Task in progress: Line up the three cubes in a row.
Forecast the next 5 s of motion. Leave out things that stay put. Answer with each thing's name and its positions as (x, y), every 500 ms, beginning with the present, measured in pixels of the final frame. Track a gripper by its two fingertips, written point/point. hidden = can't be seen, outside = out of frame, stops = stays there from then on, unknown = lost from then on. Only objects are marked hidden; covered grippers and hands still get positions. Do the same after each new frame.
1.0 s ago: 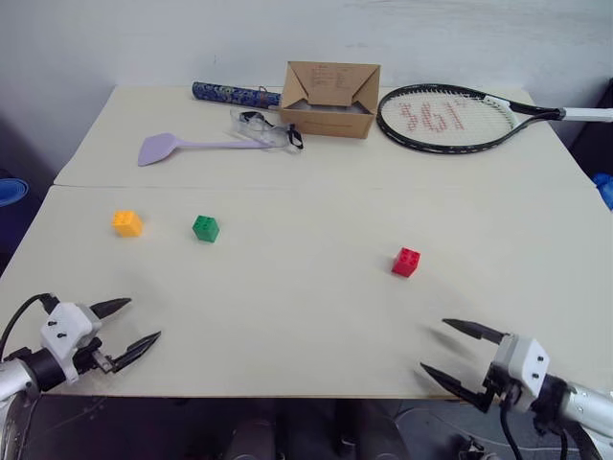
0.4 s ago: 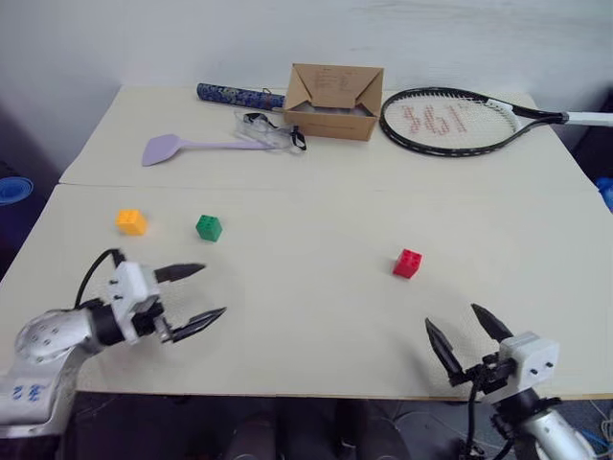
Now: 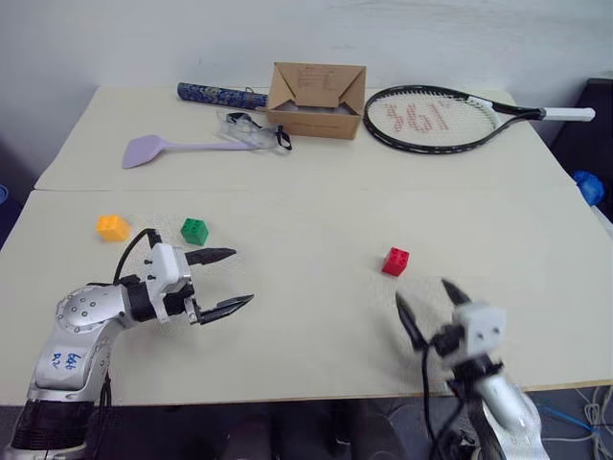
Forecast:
red toy brick: (396, 262) (396, 262) (377, 267) (346, 275) (335, 299) (340, 297) (346, 296) stops
green toy brick: (195, 232) (195, 232) (195, 232) (195, 232) (198, 231) (200, 230) (209, 227) (207, 229) (221, 241) (278, 301) (280, 300)
orange toy brick: (114, 228) (114, 228) (114, 228) (114, 228) (118, 226) (119, 226) (133, 220) hidden (126, 223) (126, 223) (134, 220)
left gripper: (237, 251)/(255, 295) (223, 254)/(242, 297) (224, 258)/(243, 299) (228, 263)/(247, 303) (219, 287)/(236, 329) (141, 278)/(172, 304) (72, 254)/(118, 254) (179, 213)/(214, 211) (214, 234)/(236, 238) (290, 291)/(291, 313) (293, 290)/(292, 312)
right gripper: (442, 279)/(397, 291) (425, 253)/(380, 254) (389, 253)/(360, 260) (334, 260)/(331, 284) (327, 280)/(329, 308) (367, 249)/(365, 299) (421, 242)/(401, 288) (393, 226)/(372, 275) (395, 242)/(375, 289) (422, 275)/(405, 323) (420, 280)/(402, 328)

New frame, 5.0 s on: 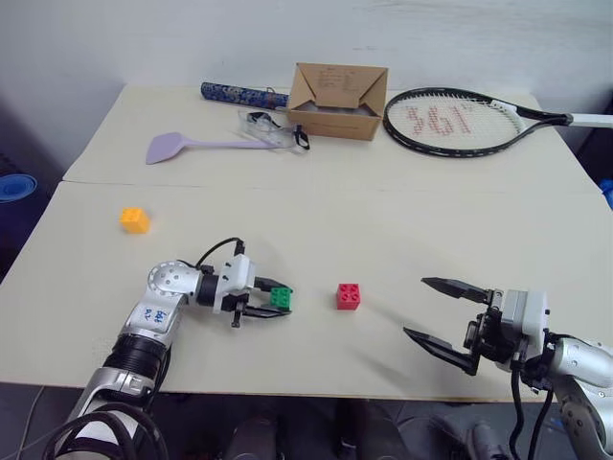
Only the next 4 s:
orange toy brick: (134, 220) (125, 224) (138, 218) (128, 223) (138, 225) (160, 225) (216, 289) (214, 300) (209, 300)
left gripper: (293, 290)/(292, 312) (229, 278)/(239, 316) (61, 295)/(104, 295) (89, 225)/(132, 223) (127, 210)/(161, 212) (153, 213)/(178, 219) (232, 279)/(231, 301) (229, 291)/(226, 312) (202, 281)/(198, 323)
right gripper: (420, 280)/(402, 328) (409, 278)/(396, 328) (393, 268)/(380, 317) (387, 258)/(370, 308) (385, 252)/(366, 302) (385, 251)/(365, 302) (397, 272)/(383, 323) (405, 276)/(389, 327) (405, 271)/(391, 323)

